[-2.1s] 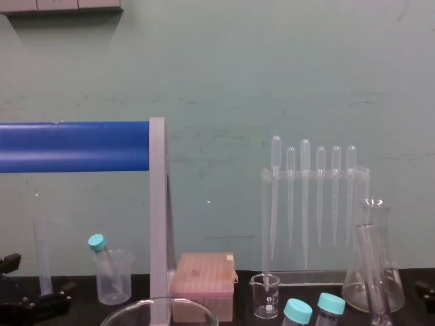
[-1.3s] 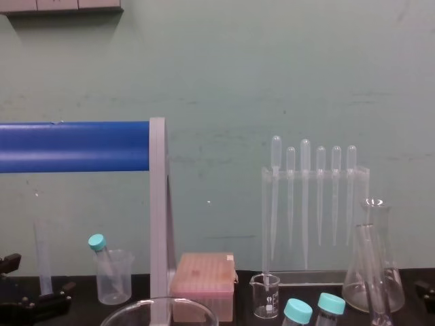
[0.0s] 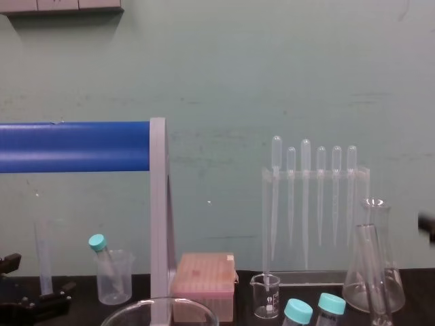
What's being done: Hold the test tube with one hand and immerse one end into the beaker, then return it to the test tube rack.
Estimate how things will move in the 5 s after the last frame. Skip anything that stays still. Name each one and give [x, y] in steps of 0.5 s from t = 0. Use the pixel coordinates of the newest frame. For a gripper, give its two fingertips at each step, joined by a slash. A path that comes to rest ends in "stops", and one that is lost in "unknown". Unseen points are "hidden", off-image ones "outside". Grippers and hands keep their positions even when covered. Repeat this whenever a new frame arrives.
glass test tube: [378, 306] [378, 306] [378, 306] [378, 306] [378, 306] [378, 306] [380, 305] [382, 304] [383, 286] [377, 228] [347, 190]
right gripper: [421, 221]/[434, 205] [377, 168]/[406, 153] [354, 212]/[385, 197] [336, 257]/[368, 240] [336, 262]/[367, 245] [336, 263]/[366, 247] [341, 260]/[362, 248] [346, 256]/[356, 249] [347, 234]/[357, 229] [347, 167]/[357, 162] [326, 125]/[337, 120]

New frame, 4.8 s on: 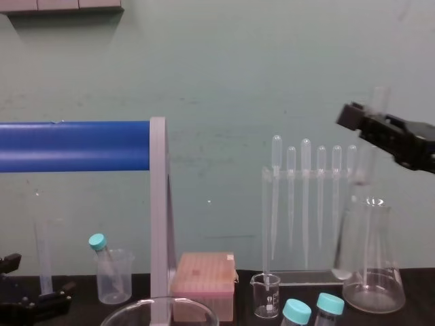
glass test tube: [362, 183] [327, 198] [328, 196] [329, 196] [329, 196] [317, 181] [302, 163] [224, 185] [168, 221] [153, 260] [151, 275]
right gripper: [341, 117]/[353, 112] [305, 137]/[316, 131] [306, 134]/[317, 129] [307, 133]/[317, 128] [307, 133]/[317, 128] [298, 117]/[309, 113] [287, 96]/[298, 93] [200, 107]/[209, 105] [133, 143]/[141, 138] [110, 193]/[117, 186] [106, 213]/[113, 205]

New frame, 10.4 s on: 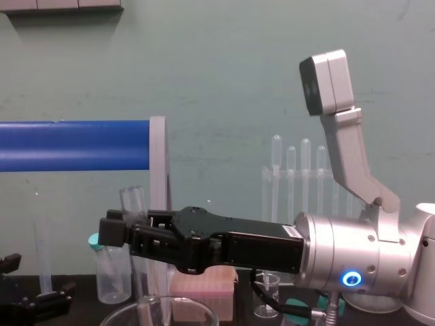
glass test tube: [148, 289] [148, 289] [148, 289] [151, 280] [165, 229] [226, 102] [364, 109] [411, 186] [405, 232] [392, 249] [382, 263]
right gripper: [103, 232]/[109, 223] [103, 232]/[109, 223] [103, 232]/[109, 223] [107, 219]/[114, 210] [128, 156]/[135, 150] [205, 12]/[214, 12] [341, 22]/[352, 22] [383, 108]/[393, 106] [371, 163]/[380, 159] [358, 185]/[366, 181] [348, 204]/[356, 199]

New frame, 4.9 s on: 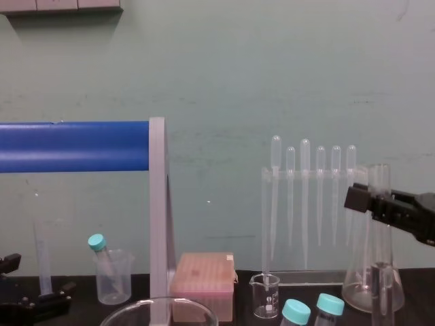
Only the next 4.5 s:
glass test tube: [382, 258] [383, 281] [382, 294] [382, 296] [376, 302] [370, 308] stops
right gripper: [348, 198]/[356, 194] [347, 228]/[355, 221] [347, 242]/[354, 236] [347, 245]/[353, 238] [344, 247]/[356, 234] [341, 250]/[358, 231] [364, 156]/[389, 138] [386, 176]/[421, 159] [390, 232]/[428, 217] [389, 236]/[428, 220]

